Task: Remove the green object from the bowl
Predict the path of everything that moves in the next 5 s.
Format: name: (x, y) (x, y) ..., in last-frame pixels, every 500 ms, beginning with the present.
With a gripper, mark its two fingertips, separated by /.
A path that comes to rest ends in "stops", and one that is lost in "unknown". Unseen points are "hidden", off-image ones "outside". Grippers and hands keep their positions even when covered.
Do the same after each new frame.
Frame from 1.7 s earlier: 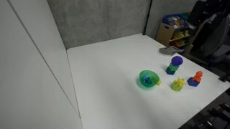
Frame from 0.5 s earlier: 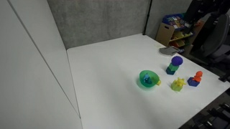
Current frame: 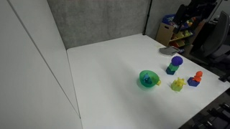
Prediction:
blue toy figure: (146, 78) (146, 78) (146, 78) (146, 78) (146, 78) (146, 78) (146, 78) (146, 78) (146, 78) (146, 77) (147, 70)
gripper: (193, 30)/(177, 33) (181, 37)/(167, 40) (173, 47)/(161, 49) (164, 58)/(154, 61) (158, 67)/(149, 69) (154, 70)/(145, 73) (152, 72)/(143, 75) (151, 73)/(142, 76) (150, 75)/(143, 78) (148, 76)/(145, 77) (146, 70)/(143, 71)

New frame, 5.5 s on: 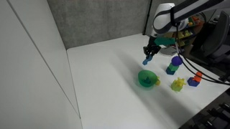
blue toy figure: (147, 60) (157, 57) (163, 62) (166, 68) (165, 71) (164, 72) (162, 74) stops
gripper: (151, 59)/(147, 59) (161, 57)/(157, 57) (168, 60)/(164, 60) (170, 67)/(166, 67) (169, 70)/(165, 70) (168, 70)/(164, 71) (170, 69)/(161, 70) (169, 67)/(159, 68) (166, 62)/(157, 64) (170, 56)/(160, 59) (180, 47)/(169, 50)

